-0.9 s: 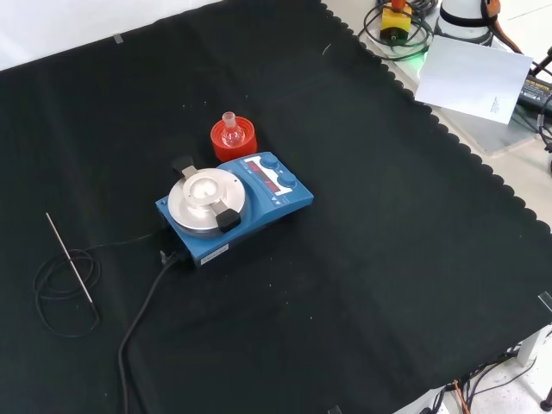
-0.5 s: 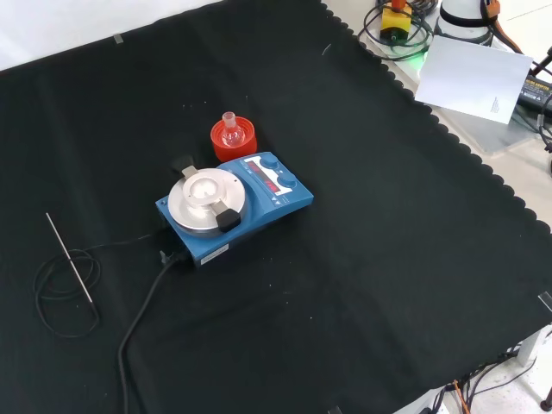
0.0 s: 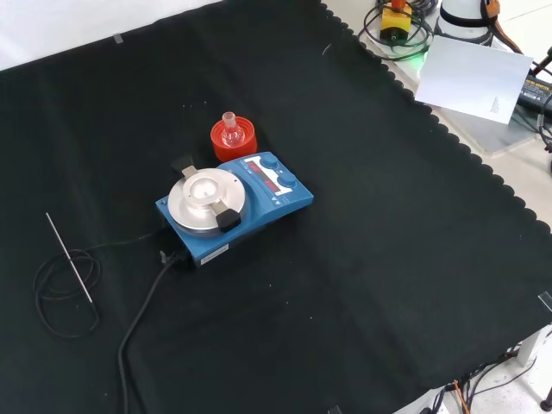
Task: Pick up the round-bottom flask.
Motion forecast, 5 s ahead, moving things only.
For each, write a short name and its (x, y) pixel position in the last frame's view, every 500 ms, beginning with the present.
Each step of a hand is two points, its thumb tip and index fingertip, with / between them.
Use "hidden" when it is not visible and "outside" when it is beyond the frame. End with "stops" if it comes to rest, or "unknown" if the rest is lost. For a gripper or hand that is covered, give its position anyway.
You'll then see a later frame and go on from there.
white five-fingered robot hand: outside outside outside (248, 45)/(202, 37) (248, 66)/(203, 60) (249, 87)/(205, 83) (249, 100)/(206, 95) (249, 110)/(206, 105) (247, 117)/(207, 115) (244, 121)/(209, 119) (242, 123)/(211, 120)

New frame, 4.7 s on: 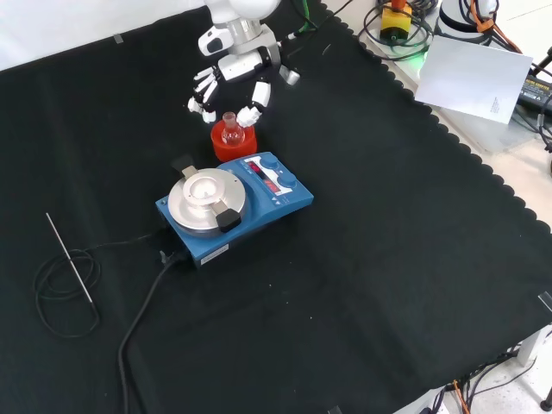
white five-fingered robot hand: (242, 122)/(210, 119) (241, 124)/(211, 121) (240, 126)/(212, 123) (239, 126)/(217, 122) (238, 124)/(224, 121) (237, 120)/(226, 117) (241, 123)/(215, 118) (246, 131)/(205, 124) (245, 136)/(209, 131) (242, 137)/(215, 133) (240, 135)/(217, 132)

